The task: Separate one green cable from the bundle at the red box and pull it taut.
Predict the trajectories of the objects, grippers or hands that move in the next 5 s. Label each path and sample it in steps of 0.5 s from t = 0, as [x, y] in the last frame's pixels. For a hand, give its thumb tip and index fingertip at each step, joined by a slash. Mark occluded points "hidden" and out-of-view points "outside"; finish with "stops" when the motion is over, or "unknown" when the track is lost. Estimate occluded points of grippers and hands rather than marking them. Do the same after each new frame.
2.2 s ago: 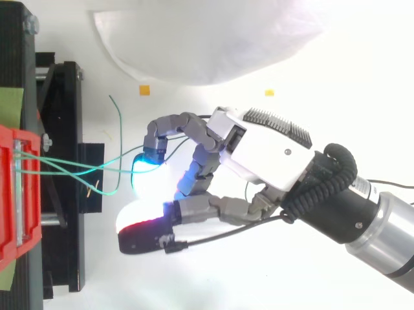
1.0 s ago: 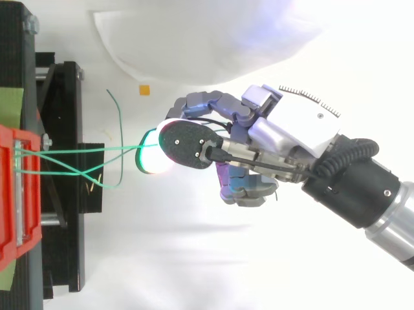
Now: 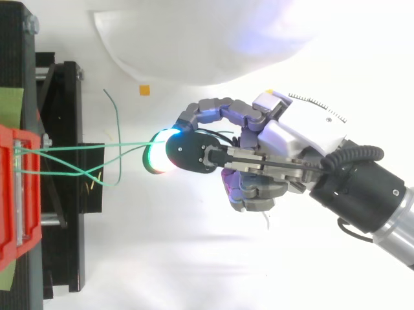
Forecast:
green cable: [146, 143] [144, 155] [144, 150] [147, 139] [145, 142] [141, 146] [118, 158] [88, 154] [111, 146] [108, 148] [94, 146]
green cable: [94, 180] [94, 186] [93, 185] [93, 184] [93, 184] [93, 186] [92, 194] [81, 186] [94, 185] [94, 185] [89, 187]
robot hand with glowing fingertips: [166, 146]/[153, 170] [169, 151]/[155, 170] [173, 145]/[159, 166] [179, 130]/[172, 136] [162, 149]/[162, 133] [142, 169]/[147, 132] [100, 197]/[109, 136] [67, 228]/[81, 144] [52, 220]/[72, 138] [76, 208]/[96, 136] [86, 206]/[103, 135]

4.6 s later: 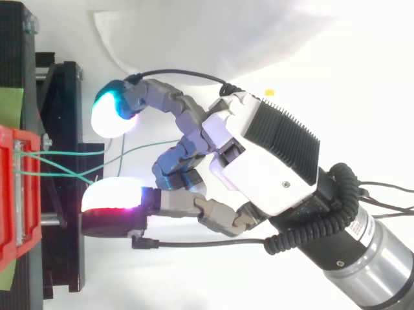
green cable: [107, 148] [90, 145] [96, 146] [101, 149] [103, 145] [98, 136] [91, 130] [91, 129] [94, 131] stops
green cable: [94, 185] [87, 187] [90, 188] [90, 188] [90, 187] [90, 187] [84, 192] [89, 195] [101, 196] [105, 194] [103, 189]
green cable: [124, 154] [124, 154] [124, 154] [124, 155] [124, 156] [124, 156] [118, 191] [121, 192] [129, 170] [128, 158] [119, 151]
robot hand with glowing fingertips: [83, 204]/[102, 135] [87, 207]/[103, 135] [61, 218]/[80, 145] [69, 222]/[84, 158] [88, 220]/[101, 164] [100, 218]/[115, 167] [73, 270]/[88, 196] [78, 274]/[93, 199] [106, 246]/[118, 185] [116, 206]/[126, 160] [113, 159]/[122, 127]

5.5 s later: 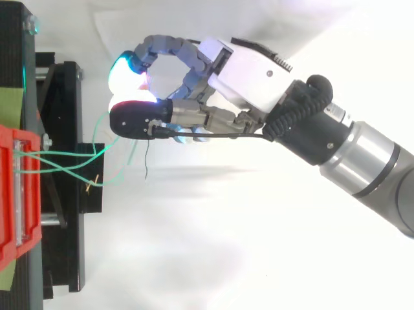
green cable: [95, 131] [94, 134] [96, 134] [95, 133] [95, 134] [94, 134] [94, 133] [92, 132] [84, 129] [76, 126] [90, 123]
green cable: [102, 183] [92, 191] [92, 189] [92, 186] [92, 187] [92, 187] [91, 187] [91, 187] [91, 186] [91, 186] [96, 187]
green cable: [111, 145] [118, 152] [122, 156] stops
robot hand with glowing fingertips: [111, 111]/[118, 94] [63, 107]/[78, 76] [45, 121]/[59, 76] [74, 171]/[81, 122] [85, 201]/[93, 149] [93, 206]/[101, 156] [100, 204]/[109, 158] [103, 206]/[112, 161] [92, 220]/[97, 168] [81, 234]/[83, 174] [95, 212]/[97, 165]

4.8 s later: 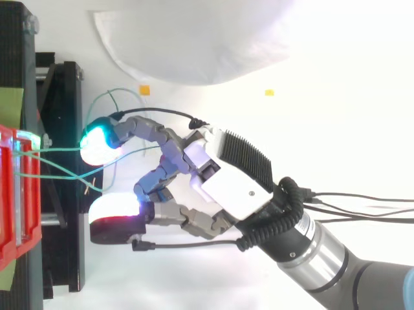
green cable: [87, 121] [94, 126] [94, 130] [92, 134] [93, 135] [85, 134] [91, 134] [87, 134] [93, 134] [89, 137] [92, 138]
green cable: [92, 186] [100, 187] [102, 192] [95, 192] [97, 190] [90, 186] [89, 183] [92, 192] [96, 198] [94, 196] [98, 201]
green cable: [124, 156] [122, 153] [122, 152] [119, 166] [108, 197] [96, 210] [91, 212] [96, 214] [97, 216] [87, 236] [92, 240]
robot hand with glowing fingertips: [90, 216]/[91, 164] [103, 206]/[105, 166] [126, 191]/[133, 157] [123, 195]/[131, 145] [71, 236]/[69, 147] [31, 231]/[22, 137] [40, 195]/[33, 127] [85, 176]/[83, 129] [95, 182]/[96, 137] [55, 214]/[64, 151] [75, 209]/[87, 154]

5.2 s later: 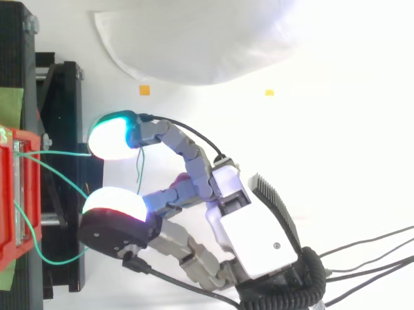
green cable: [92, 138] [79, 142] [55, 255] [65, 271] [79, 230] [86, 227] [86, 231] [97, 242] [103, 248] [106, 247] [100, 227]
green cable: [99, 203] [90, 187] [65, 262] [70, 282] [83, 232] [82, 231] [85, 236] [95, 246] [101, 251] [104, 248] [109, 247]
green cable: [94, 242] [99, 180] [84, 266] [94, 284] [120, 227] [133, 208] [136, 213] [139, 218] [140, 221] [137, 220] [136, 220]
robot hand with glowing fingertips: [83, 207]/[96, 155] [46, 254]/[76, 173] [42, 309]/[38, 261] [52, 309]/[54, 285] [71, 306]/[71, 234] [80, 298]/[73, 229] [73, 302]/[69, 237] [79, 294]/[81, 249] [89, 281]/[90, 257] [100, 269]/[96, 257] [101, 269]/[102, 255]

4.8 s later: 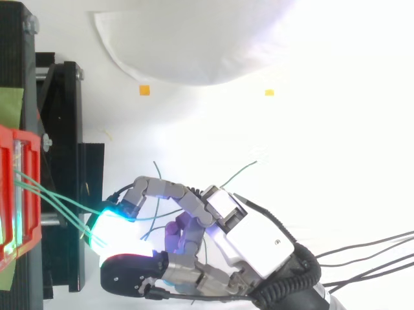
green cable: [109, 245] [86, 201] [72, 168] [89, 186] [87, 137] [88, 135] [90, 149] [93, 163] [87, 161] [85, 147] [89, 149]
green cable: [107, 248] [113, 247] [117, 245] [114, 245] [96, 231] [94, 221] [97, 214] [100, 207] [96, 206] stops
green cable: [136, 220] [136, 221] [135, 221] [132, 218] [132, 216] [133, 211] [134, 205] [135, 200] [135, 194] [136, 188] [137, 181]
robot hand with glowing fingertips: [102, 267]/[100, 255] [101, 271]/[105, 255] [103, 270]/[109, 256] [119, 256]/[112, 260] [112, 252]/[116, 261] [121, 248]/[124, 254] [135, 244]/[133, 245] [149, 240]/[142, 236] [147, 232]/[154, 224] [145, 215]/[154, 211] [147, 201]/[153, 202]

